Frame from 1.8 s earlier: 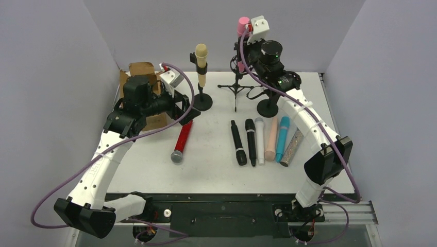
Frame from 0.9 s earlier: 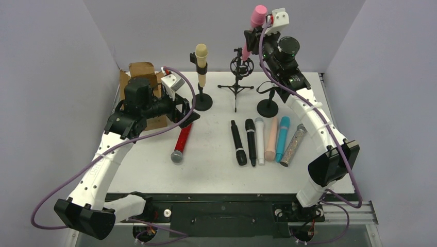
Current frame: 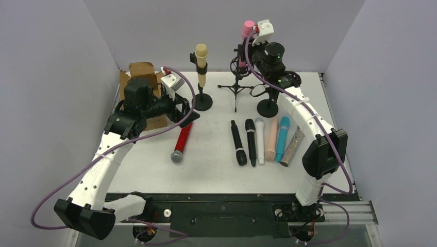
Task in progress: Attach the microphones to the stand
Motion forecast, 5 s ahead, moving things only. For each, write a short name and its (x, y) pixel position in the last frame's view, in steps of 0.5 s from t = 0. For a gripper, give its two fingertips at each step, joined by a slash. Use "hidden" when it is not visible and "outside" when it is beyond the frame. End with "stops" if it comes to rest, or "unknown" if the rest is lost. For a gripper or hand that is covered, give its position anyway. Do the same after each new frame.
pink microphone: (246, 46) (241, 59) (242, 69) stops
peach microphone: (272, 139) (272, 139) (272, 139) (272, 139) (272, 139) (272, 139) (272, 135) (258, 122) (229, 126) (222, 125) (216, 102)
left gripper: (200, 116)/(189, 102) (199, 115)/(189, 102) (198, 111)/(188, 97) (198, 110)/(188, 96) (198, 112)/(188, 97) (198, 114)/(189, 99) (201, 118)/(190, 105) (211, 139)/(207, 112) (216, 137)/(221, 116) (217, 134)/(222, 119) (210, 115)/(214, 106)
right gripper: (240, 47)/(251, 49) (237, 60)/(247, 61) (242, 76)/(247, 59) (254, 116)/(265, 110) (262, 144)/(276, 145) (264, 146)/(277, 147) (263, 144)/(277, 145) (255, 135)/(266, 133) (233, 139)/(244, 132) (226, 136)/(237, 129) (238, 116)/(250, 105)

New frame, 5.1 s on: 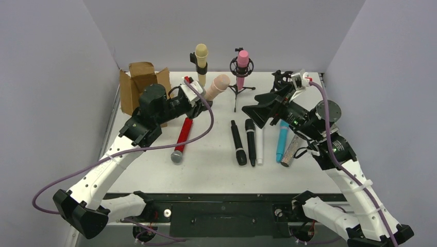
peach microphone: (214, 93) (222, 94) (242, 82) (296, 50) (295, 52) (294, 55) (292, 58) (292, 59) (292, 61) stops
left gripper: (207, 109)/(211, 101) (220, 112)/(211, 97) (218, 117)/(208, 96) (195, 111)/(183, 95) (193, 115)/(180, 100) (193, 115)/(180, 100) (193, 115)/(180, 100) (192, 115)/(179, 100) (192, 114)/(179, 100) (191, 114)/(179, 99) (185, 110)/(176, 95)
right gripper: (242, 109)/(255, 97) (225, 100)/(237, 91) (237, 79)/(250, 78) (291, 47)/(300, 54) (290, 50)/(300, 53) (288, 53)/(299, 55) (287, 56)/(298, 57) (286, 57)/(298, 58) (286, 59)/(297, 60) (285, 62)/(296, 62) (285, 73)/(294, 59)

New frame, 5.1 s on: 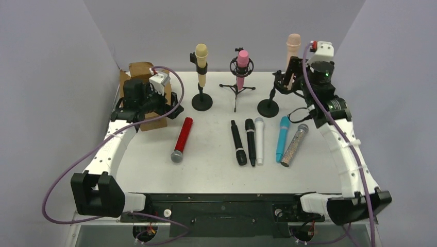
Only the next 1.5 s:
left gripper: (183, 109)/(175, 93) (174, 125)/(169, 109) (169, 135)/(165, 121) (167, 141)/(164, 128)
right gripper: (285, 76)/(294, 58) (297, 102)/(322, 108) (299, 117)/(331, 133) (296, 124)/(327, 139)

